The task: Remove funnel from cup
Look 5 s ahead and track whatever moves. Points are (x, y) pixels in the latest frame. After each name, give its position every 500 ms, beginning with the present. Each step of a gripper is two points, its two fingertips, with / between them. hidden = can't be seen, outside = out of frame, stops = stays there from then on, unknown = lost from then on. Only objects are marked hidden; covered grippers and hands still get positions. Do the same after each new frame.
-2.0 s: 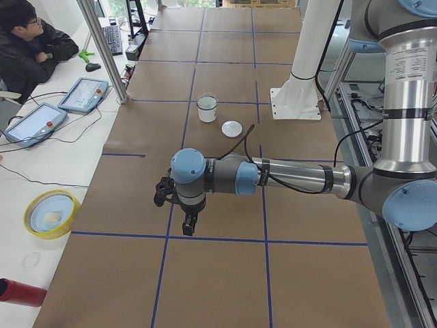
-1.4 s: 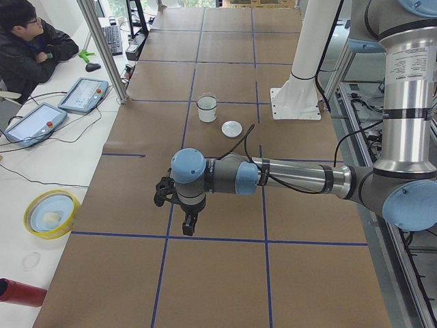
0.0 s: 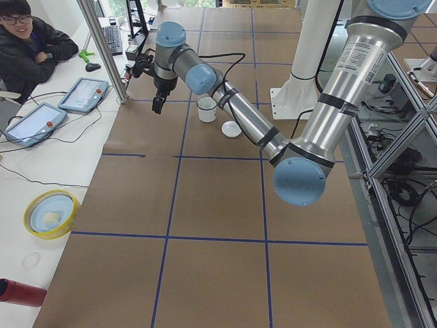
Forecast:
clear glass funnel: (207, 102) (207, 102) (207, 102) (207, 102) (207, 102) (207, 101) (207, 96) (198, 84) (184, 69) (155, 79) (146, 96)
robot's left gripper: (158, 114)/(166, 97) (178, 87)/(179, 72) (197, 86)/(193, 75) (209, 96)/(205, 87) (208, 98)/(206, 93) (205, 96)/(205, 95) (205, 91)/(205, 91) (203, 74)/(203, 74) (180, 61)/(179, 60) (146, 62)/(146, 62) (132, 90)/(132, 90)

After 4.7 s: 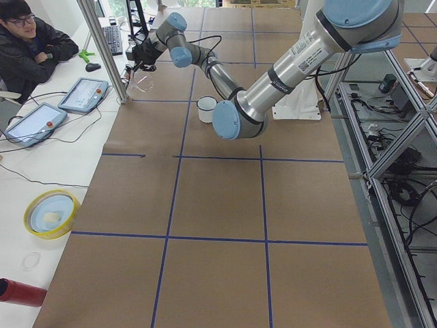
clear glass funnel: (143, 83) (149, 106) (154, 123) stops
robot's left gripper: (136, 71)/(136, 71) (136, 102)/(136, 102) (149, 115)/(148, 115) (148, 114)/(147, 114) (150, 117)/(148, 115) (156, 109)/(148, 96) (179, 104)/(173, 88) (197, 116)/(197, 101) (216, 121)/(217, 108) (231, 129)/(232, 117) (234, 131)/(234, 120)

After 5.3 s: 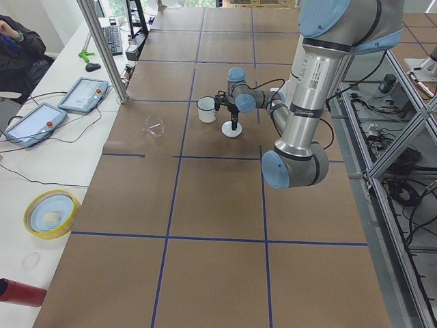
white round lid: (231, 128) (231, 128) (231, 128) (231, 128) (231, 128) (228, 119) (215, 107) (203, 97) (203, 98) stops
robot's left gripper: (234, 130)/(234, 120) (234, 130)/(234, 121) (233, 130)/(233, 122) (232, 130)/(232, 122) (231, 128)/(232, 123) (229, 119)/(228, 114) (212, 103)/(211, 98) (203, 94)/(202, 90) (202, 95)/(201, 91) (202, 98)/(201, 94) (207, 99)/(206, 95)

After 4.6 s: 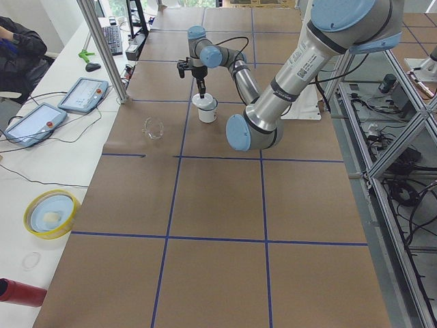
robot's left gripper: (203, 99)/(202, 94) (207, 100)/(206, 96) (208, 101)/(207, 97) (208, 100)/(207, 96) (208, 99)/(205, 88) (191, 100)/(192, 87) (160, 137)/(170, 124) (164, 219)/(177, 197) (185, 259)/(194, 232) (184, 257)/(193, 230) (184, 255)/(192, 228)

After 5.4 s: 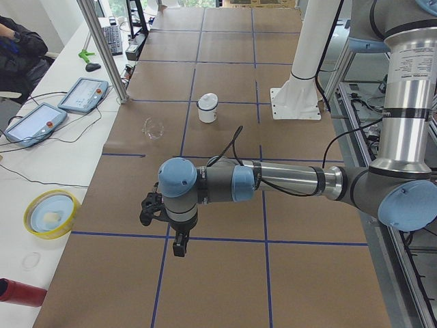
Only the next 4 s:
robot's left gripper: (183, 251)/(189, 223) (182, 250)/(189, 222) (182, 250)/(189, 223) (183, 250)/(189, 223) (183, 249)/(189, 222) (183, 246)/(189, 219) (182, 245)/(189, 218) (184, 241)/(189, 215) (183, 237)/(188, 211)

